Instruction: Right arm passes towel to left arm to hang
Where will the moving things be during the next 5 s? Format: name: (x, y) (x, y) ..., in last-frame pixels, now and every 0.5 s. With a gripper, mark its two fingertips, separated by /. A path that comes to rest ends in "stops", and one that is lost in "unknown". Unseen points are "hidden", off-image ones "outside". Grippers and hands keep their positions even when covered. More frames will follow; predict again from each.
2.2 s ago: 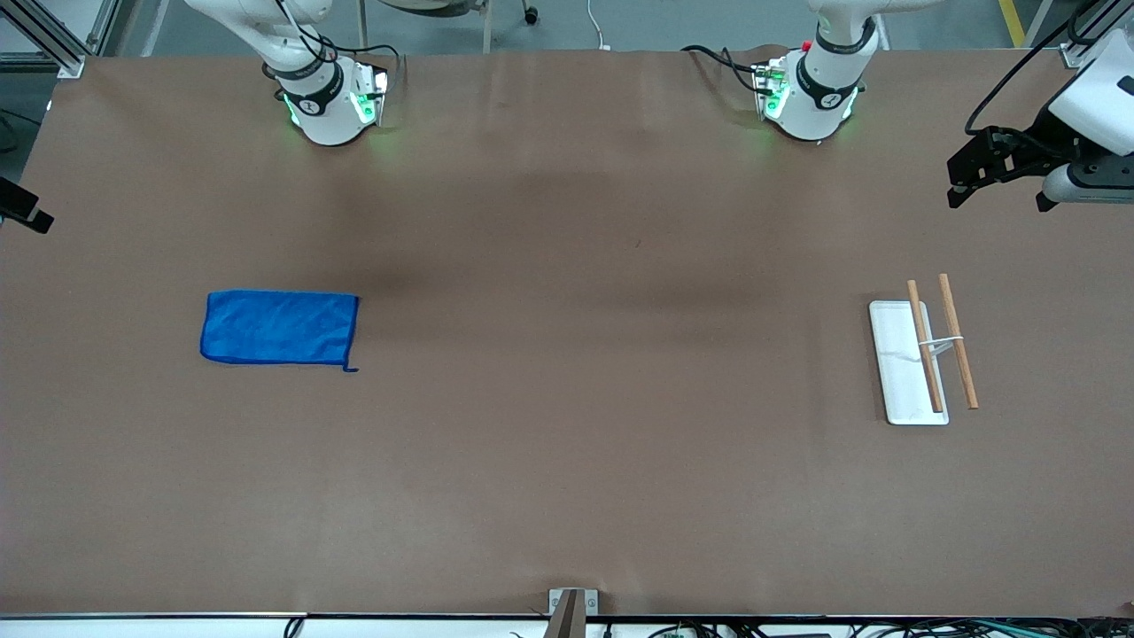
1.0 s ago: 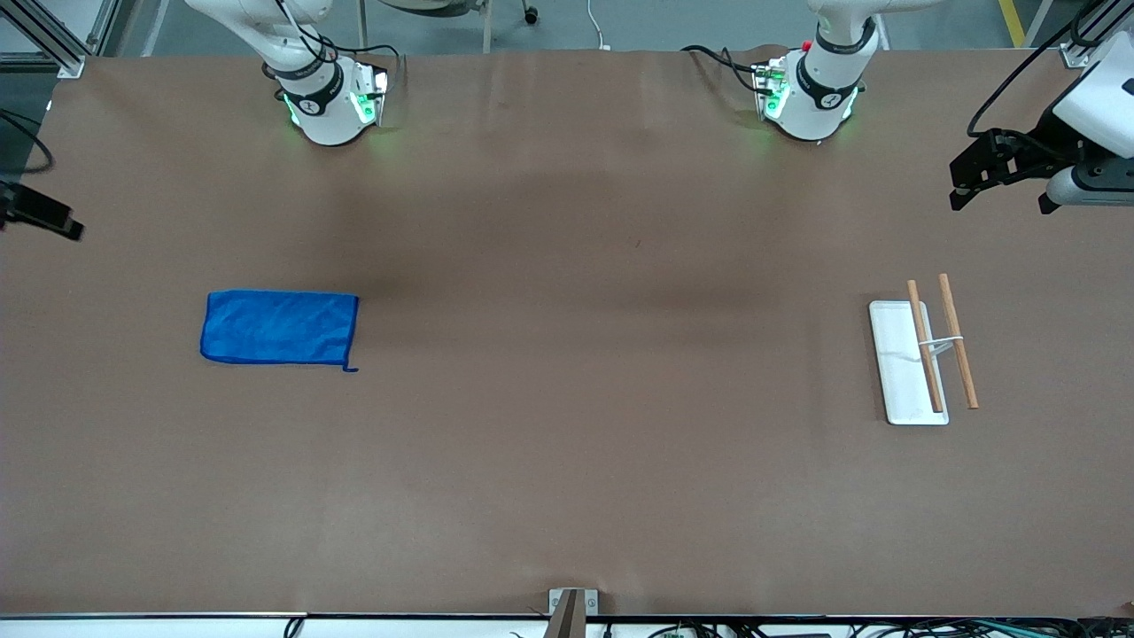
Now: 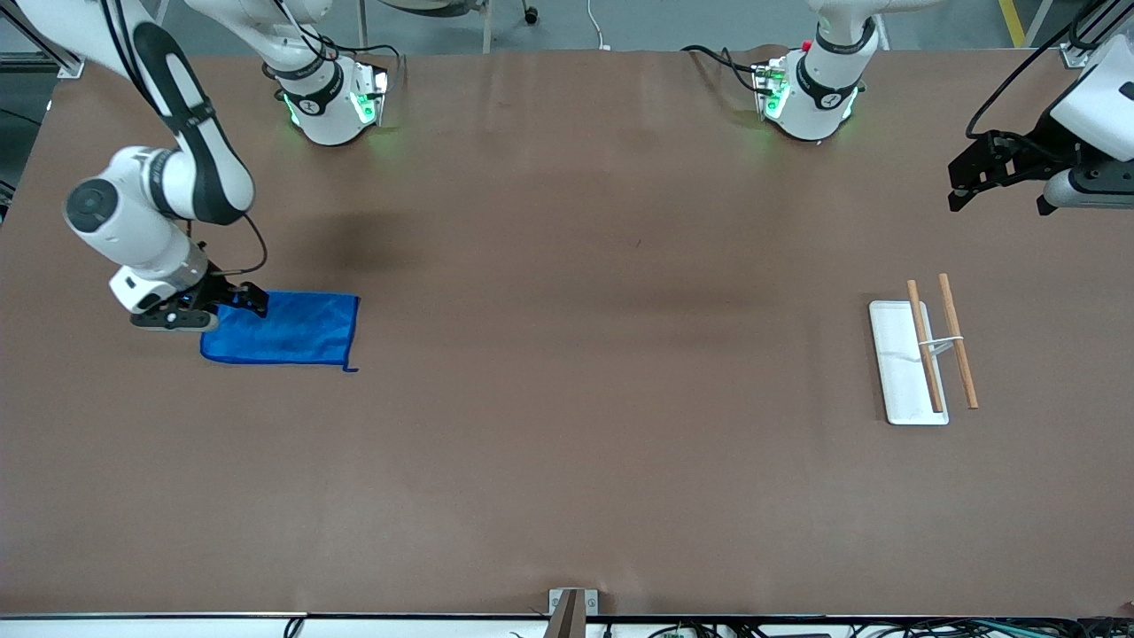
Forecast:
blue towel: (280, 328) (279, 329) (279, 328) (270, 320) (279, 313) (401, 314) (498, 285) (558, 252) (600, 245) stops
robot's left gripper: (953, 207)/(1037, 209) (953, 207)/(1037, 209) (951, 207)/(1035, 209) (946, 201)/(1030, 204) (873, 221)/(938, 233) (743, 298)/(776, 313) (679, 317)/(685, 325) (636, 296)/(631, 302) (635, 260)/(617, 261) (637, 249)/(618, 248) (635, 264)/(615, 263)
robot's right gripper: (214, 312)/(260, 313) (241, 323)/(276, 323) (254, 327)/(265, 327) (242, 312)/(245, 312) (238, 305)/(242, 305) (373, 310)/(376, 310) (480, 276)/(482, 275) (544, 241)/(547, 241) (584, 238)/(586, 238) stops

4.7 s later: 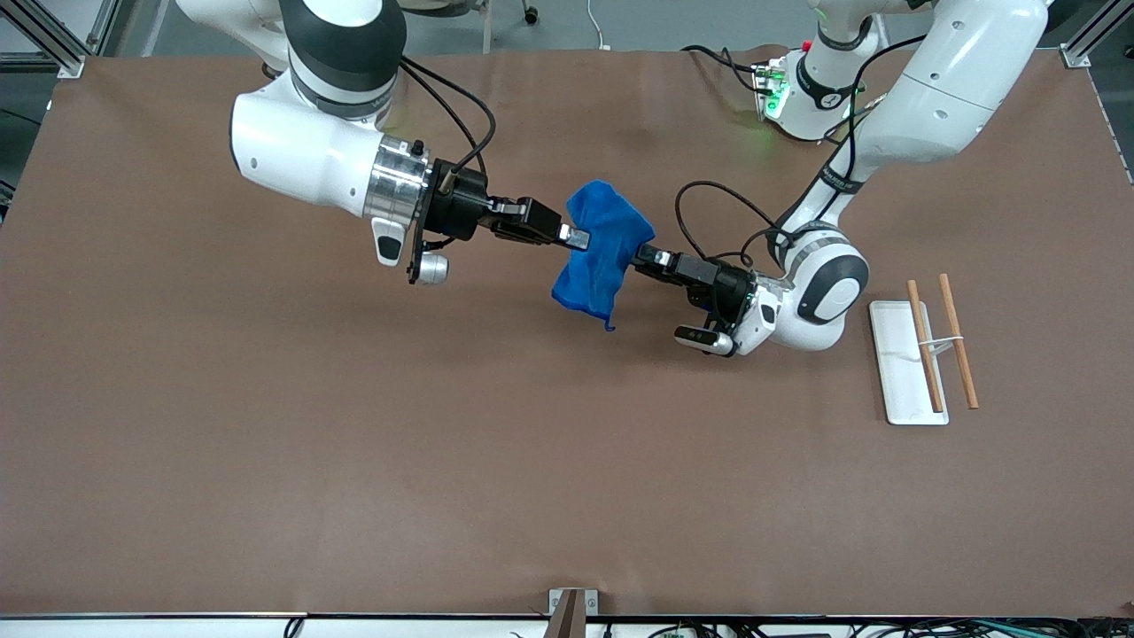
blue towel: (602, 248) (606, 246) (609, 251) (610, 322) (656, 344) (715, 375) (783, 374) (852, 363) (913, 345) (948, 340) (959, 340)
robot's left gripper: (635, 253)/(617, 252) (630, 270)/(613, 268) (621, 274)/(620, 274) (631, 320)/(631, 320) (652, 333)/(652, 333) (721, 358)/(722, 358) (797, 356)/(798, 355) (895, 347)/(897, 346) (954, 327)/(955, 326) (1007, 321)/(1009, 320) (1034, 320)/(1036, 320)
robot's right gripper: (587, 242)/(589, 242) (590, 240)/(592, 240) (590, 241)/(592, 240) (581, 247)/(592, 245) (467, 305)/(504, 300) (293, 329)/(344, 330) (120, 284)/(177, 299) (14, 218)/(78, 234) outside/(55, 235) stops

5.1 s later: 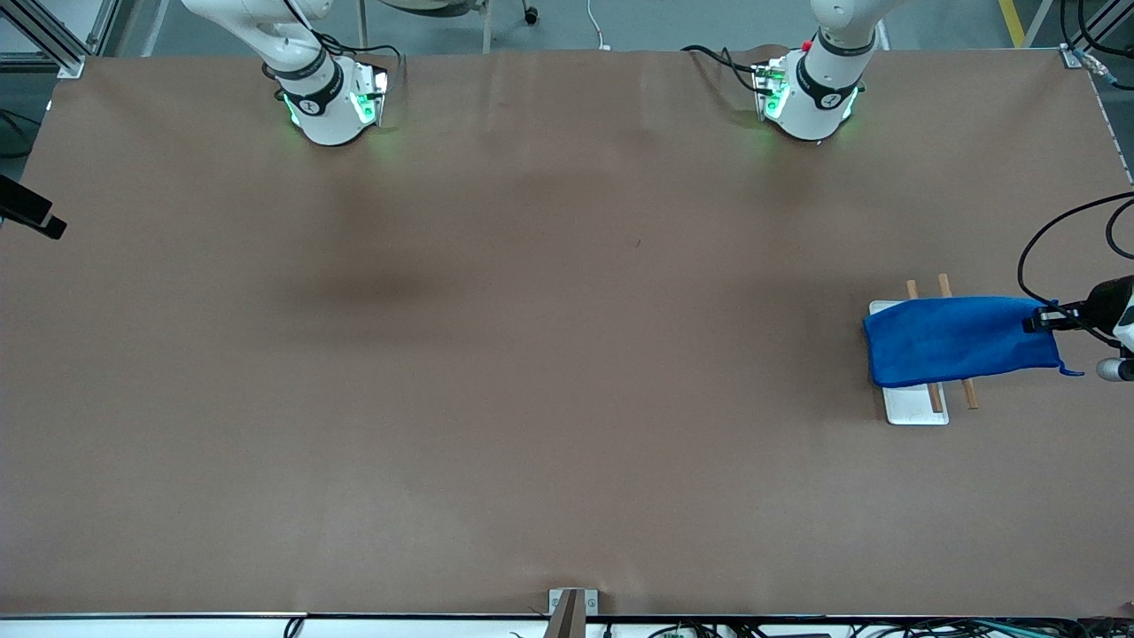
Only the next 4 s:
blue towel: (960, 340) (964, 340) (962, 340) (933, 341) (918, 342) stops
robot's left gripper: (1036, 321)/(1037, 321) (1044, 323)/(1046, 323) (1046, 325)/(1050, 324) (1038, 331)/(1079, 327) (1064, 335)/(1129, 330) (1037, 293)/(1114, 286) (1020, 244)/(1104, 239) (971, 207)/(1057, 205) (949, 186)/(1032, 185)

